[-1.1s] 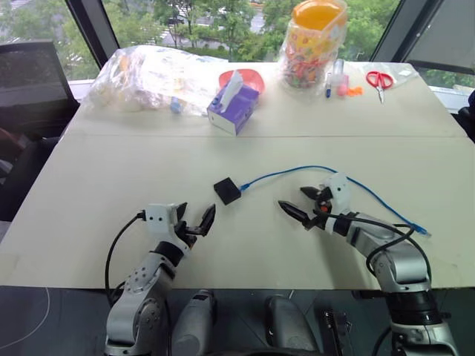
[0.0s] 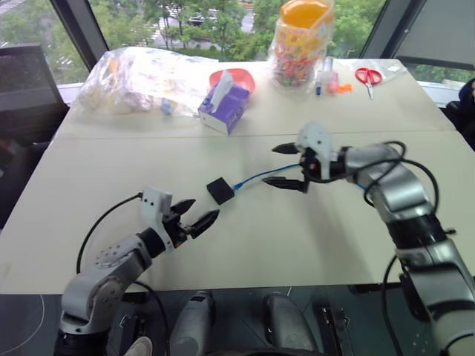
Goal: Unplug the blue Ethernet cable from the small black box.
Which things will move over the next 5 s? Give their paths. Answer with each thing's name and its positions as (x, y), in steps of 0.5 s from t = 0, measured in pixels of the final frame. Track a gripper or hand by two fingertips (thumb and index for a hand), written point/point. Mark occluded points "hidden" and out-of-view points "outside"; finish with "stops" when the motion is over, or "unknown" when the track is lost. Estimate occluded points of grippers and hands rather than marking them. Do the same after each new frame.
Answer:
small black box: (220, 191) (216, 191) (212, 189) (212, 178) (220, 151) (214, 156) (210, 159) (208, 168) (206, 177) (206, 171) (208, 170)
blue Ethernet cable: (331, 171) (325, 169) (318, 167) (317, 167) (322, 167) (319, 167) (317, 168) (320, 174) (324, 180) (320, 179) (320, 179)
left gripper: (196, 200)/(220, 210) (180, 196)/(206, 206) (164, 196)/(191, 204) (153, 177)/(181, 183) (188, 151)/(211, 159) (198, 153)/(211, 159) (206, 155)/(212, 159) (207, 164)/(212, 170) (208, 173)/(212, 180) (207, 170)/(210, 176) (209, 168)/(213, 174)
right gripper: (272, 150)/(262, 180) (236, 164)/(240, 189) (231, 173)/(235, 189) (233, 170)/(236, 175) (243, 147)/(243, 152) (237, 149)/(238, 154) (233, 151)/(234, 155) (235, 156)/(237, 169) (237, 161)/(241, 183) (229, 167)/(232, 181) (228, 168)/(227, 179)
human hand: outside (467, 77)/(473, 87) (457, 75)/(470, 88) (455, 74)/(468, 88) (459, 76)/(471, 88) (460, 77)/(473, 89) (462, 79)/(474, 90) stops

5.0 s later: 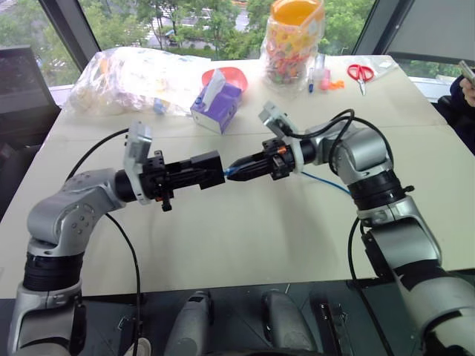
small black box: (208, 170) (208, 172) (209, 175) (210, 174) (210, 175) (207, 178) (206, 178) (208, 179) (210, 179) (211, 179) (206, 181)
blue Ethernet cable: (320, 179) (320, 179) (320, 179) (321, 179) (321, 178) (320, 179) (320, 181) (321, 181) (322, 181) (323, 181) (332, 175)
left gripper: (209, 168)/(213, 174) (210, 171)/(213, 177) (210, 173)/(214, 179) (212, 173)/(215, 179) (211, 174)/(215, 179) (208, 175)/(212, 182) (207, 176)/(210, 183) (209, 177)/(213, 183) (211, 177)/(214, 183) (212, 177)/(216, 183) (208, 178)/(212, 185)
right gripper: (228, 168)/(227, 179) (226, 171)/(226, 179) (225, 174)/(226, 179) (226, 174)/(227, 179) (226, 175)/(227, 179) (233, 175)/(233, 184) (236, 175)/(236, 187) (229, 176)/(231, 186) (228, 178)/(229, 188) (227, 179)/(228, 188) (243, 170)/(243, 176)

